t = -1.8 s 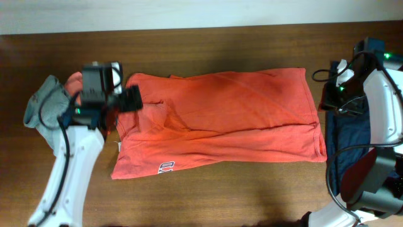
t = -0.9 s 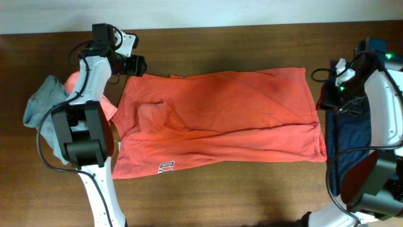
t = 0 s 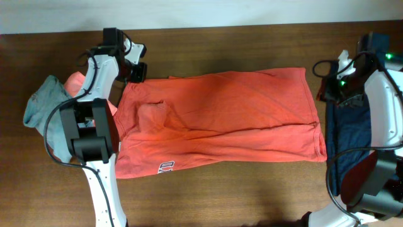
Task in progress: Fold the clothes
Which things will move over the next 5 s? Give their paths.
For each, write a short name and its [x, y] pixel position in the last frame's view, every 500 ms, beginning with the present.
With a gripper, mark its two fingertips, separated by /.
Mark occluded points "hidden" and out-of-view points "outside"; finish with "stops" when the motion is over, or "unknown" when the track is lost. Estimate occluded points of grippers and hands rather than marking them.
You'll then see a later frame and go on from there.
red printed T-shirt: [217, 121] [217, 121] [217, 121] [217, 121] [217, 120] [216, 126] [215, 135] [216, 138] stops
robot's left gripper: [144, 76]/[144, 76] [144, 70]/[145, 70] [146, 72]/[147, 72] [146, 73]/[147, 73] [143, 71]/[143, 71] [139, 84]/[140, 84] [136, 106]/[137, 106] [139, 137]/[139, 136] [134, 144]/[139, 143] [133, 115]/[138, 115] [139, 114]/[143, 114]
robot's right gripper: [316, 96]/[332, 100] [301, 79]/[321, 83] [286, 68]/[306, 70] [293, 71]/[295, 71] [306, 75]/[307, 75] [315, 90]/[315, 91] [319, 109]/[320, 109] [317, 119]/[317, 119] [317, 118]/[319, 119] [316, 128]/[319, 129] [307, 134]/[311, 135]

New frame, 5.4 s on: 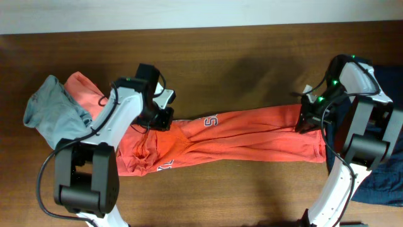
red printed T-shirt: [217, 139] [221, 141] [220, 141] [217, 140] [215, 138] [213, 138] [212, 138] [211, 138] [219, 136] [218, 135] [201, 138]
robot's left gripper: [166, 127]/[169, 128] [144, 124]/[149, 124] [143, 114]/[148, 114] [156, 148]/[160, 149] [132, 141]/[137, 140] [129, 142]/[138, 140] [129, 142]/[138, 140] [129, 142]/[138, 140] [127, 140]/[136, 137] [125, 135]/[134, 133] [125, 137]/[134, 134]
robot's right gripper: [295, 132]/[299, 133] [298, 146]/[302, 148] [301, 148]/[306, 149] [301, 148]/[306, 149] [299, 142]/[305, 144] [306, 111]/[320, 115] [308, 123]/[324, 127] [299, 136]/[313, 141] [308, 136]/[308, 136] [290, 115]/[291, 115] [238, 122]/[239, 122]

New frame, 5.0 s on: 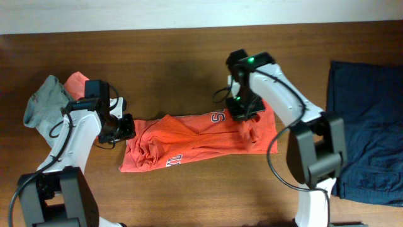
robot's right gripper: [238, 122]/[239, 122] [213, 126]/[225, 122] [233, 113]/[246, 109] [246, 120]/[256, 117] [236, 109]/[249, 107] [234, 105]/[249, 103] [215, 130]/[230, 123] [221, 136]/[232, 133] [227, 150]/[229, 149] [222, 141]/[230, 135] [246, 123]/[275, 115]

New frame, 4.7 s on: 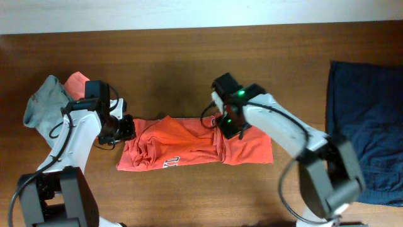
red printed T-shirt: [196, 141] [196, 141] [196, 141] [196, 141] [186, 142] [160, 135] [180, 135] [189, 134] [192, 134] [196, 135] [198, 136]
robot's left gripper: [125, 139]/[135, 136] [122, 140]/[136, 136] [124, 143]/[139, 139] [142, 142]/[142, 142] [124, 138]/[125, 138] [111, 125]/[112, 125] [150, 113]/[151, 113] [186, 117]/[187, 117] [200, 118]/[201, 118] [212, 129]/[226, 130] [154, 102]/[165, 100]
robot's right gripper: [226, 130]/[237, 125] [255, 124]/[285, 118] [256, 124]/[286, 118] [256, 125]/[286, 119] [256, 124]/[286, 119] [256, 125]/[286, 119] [257, 126]/[286, 120] [257, 128]/[287, 122] [256, 129]/[286, 124] [255, 129]/[286, 124] [242, 120]/[247, 118]

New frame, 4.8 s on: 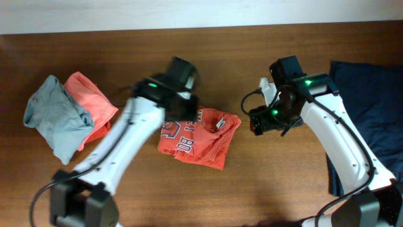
robot's left gripper: [181, 113]/[196, 113] [151, 103]/[158, 102] [172, 122]/[179, 121] [174, 129]/[181, 129] [173, 129]/[180, 129] [173, 129]/[180, 129] [173, 129]/[180, 129] [172, 132]/[179, 132] [170, 139]/[174, 139] [171, 89]/[182, 90] [176, 119]/[186, 120]
robot's right gripper: [251, 128]/[276, 123] [213, 113]/[217, 111] [211, 139]/[215, 139] [232, 155]/[238, 154] [223, 153]/[237, 149] [213, 156]/[228, 150] [235, 162]/[235, 162] [239, 160]/[244, 158] [257, 144]/[263, 144] [229, 141]/[234, 140] [222, 158]/[231, 157]

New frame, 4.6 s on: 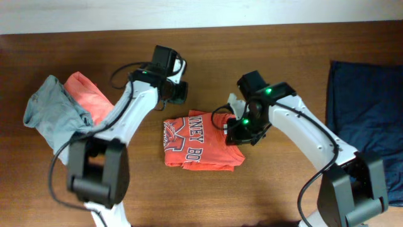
red printed T-shirt: [202, 141] [202, 140] [203, 140] [203, 140] [202, 139] [201, 139] [201, 139] [202, 141] [195, 138] [157, 114] [120, 90]
robot's left gripper: [175, 94]/[185, 95] [175, 125]/[183, 127] [171, 146]/[172, 146] [169, 135]/[171, 135] [167, 117]/[182, 117] [179, 108]/[197, 112] [182, 105]/[198, 108] [187, 113]/[202, 115] [203, 125]/[203, 125] [170, 102]/[171, 102] [121, 73]/[122, 73]
robot's right gripper: [226, 144]/[231, 143] [221, 160]/[231, 159] [230, 134]/[241, 134] [246, 120]/[259, 118] [240, 131]/[253, 127] [240, 134]/[253, 130] [240, 134]/[253, 130] [240, 135]/[254, 131] [240, 135]/[254, 132] [252, 129]/[267, 126] [261, 127]/[276, 124]

